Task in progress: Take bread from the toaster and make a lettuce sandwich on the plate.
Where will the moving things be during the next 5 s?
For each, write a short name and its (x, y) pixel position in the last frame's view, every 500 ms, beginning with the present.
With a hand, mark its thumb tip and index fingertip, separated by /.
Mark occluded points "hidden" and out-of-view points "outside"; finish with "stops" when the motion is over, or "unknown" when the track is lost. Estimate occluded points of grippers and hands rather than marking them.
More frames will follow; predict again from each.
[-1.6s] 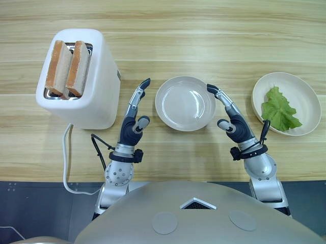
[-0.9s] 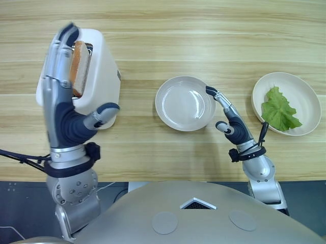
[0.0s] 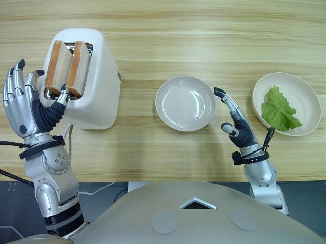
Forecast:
slice of bread: (60, 72) (53, 64) (64, 55) (101, 46) (181, 79) (194, 99) (189, 96) (182, 90) (178, 94) (177, 94) (176, 94)
green lettuce leaf: (279, 110) (279, 110) (279, 110) (279, 110) (279, 110) (279, 110) (279, 109) (280, 107) (281, 96) (234, 77) (188, 95)
left robot hand: (65, 87)/(43, 73) (47, 77)/(31, 67) (40, 57)/(28, 50) (52, 22)/(38, 16) (158, 63)/(154, 57) (183, 86)/(179, 81) (178, 81)/(170, 78) (169, 71)/(155, 73) (158, 87)/(149, 86) (142, 111)/(136, 106) (146, 119)/(139, 107)
right robot hand: (223, 126)/(214, 91) (223, 125)/(214, 91) (232, 119)/(223, 83) (255, 103)/(246, 61) (290, 76)/(298, 49) (274, 105)/(294, 83) (274, 114)/(288, 97) (280, 113)/(286, 102) (280, 105)/(287, 93) (235, 86)/(240, 68) (190, 99)/(194, 85)

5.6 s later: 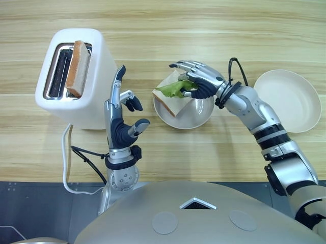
slice of bread: (175, 94) (178, 102) (192, 113) stops
slice of bread: (79, 71) (79, 71) (79, 71) (79, 71) (79, 71) (79, 71) (78, 71) (73, 68) (57, 32) (157, 61) (189, 79)
green lettuce leaf: (178, 89) (180, 101) (193, 106) (192, 110) stops
glossy gray plate: (184, 102) (180, 100) (195, 112) stops
left robot hand: (148, 122)/(141, 109) (146, 118)/(140, 108) (144, 115)/(139, 105) (145, 114)/(141, 105) (139, 109)/(95, 57) (125, 100)/(61, 33) (101, 87)/(63, 61) (75, 78)/(57, 72) (27, 19)/(19, 28) (137, 50)/(129, 49) (175, 70)/(168, 65)
right robot hand: (182, 93)/(179, 79) (182, 102)/(181, 89) (195, 108)/(192, 95) (189, 113)/(182, 92) (196, 115)/(189, 86) (202, 114)/(197, 83) (202, 116)/(198, 85) (203, 118)/(201, 89) (204, 113)/(203, 85) (218, 97)/(223, 62) (220, 98)/(226, 61)

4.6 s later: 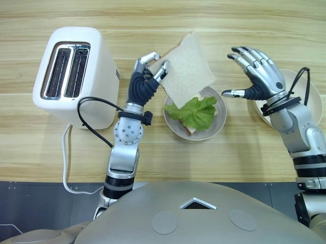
slice of bread: (193, 113) (193, 113) (193, 113) (194, 114) (194, 116) (191, 119) (190, 120) (190, 120) (190, 120) (179, 105) (171, 74)
slice of bread: (183, 70) (191, 81) (195, 93) (195, 104) (195, 108) (193, 113) (191, 116) (192, 114) (192, 114) (178, 98) (170, 66)
green lettuce leaf: (192, 112) (192, 112) (192, 113) (193, 115) (193, 118) (190, 123) (189, 125) (189, 124) (189, 124) (178, 107) (171, 74)
glossy gray plate: (195, 112) (195, 112) (195, 112) (195, 113) (195, 115) (192, 118) (192, 119) (192, 119) (192, 119) (179, 103) (172, 72)
left robot hand: (167, 62)/(158, 57) (177, 72)/(170, 67) (185, 85)/(178, 79) (186, 95)/(180, 89) (186, 97)/(179, 92) (173, 82)/(161, 71) (146, 56)/(128, 34) (175, 112)/(177, 106) (180, 150)/(180, 144) (176, 138)/(176, 133) (161, 100)/(161, 96)
right robot hand: (222, 94)/(228, 56) (220, 99)/(225, 62) (220, 99)/(229, 58) (212, 111)/(219, 67) (197, 136)/(192, 102) (201, 140)/(190, 109) (206, 134)/(194, 105) (221, 127)/(213, 112) (230, 157)/(226, 152) (212, 132)/(209, 128) (184, 106)/(181, 102)

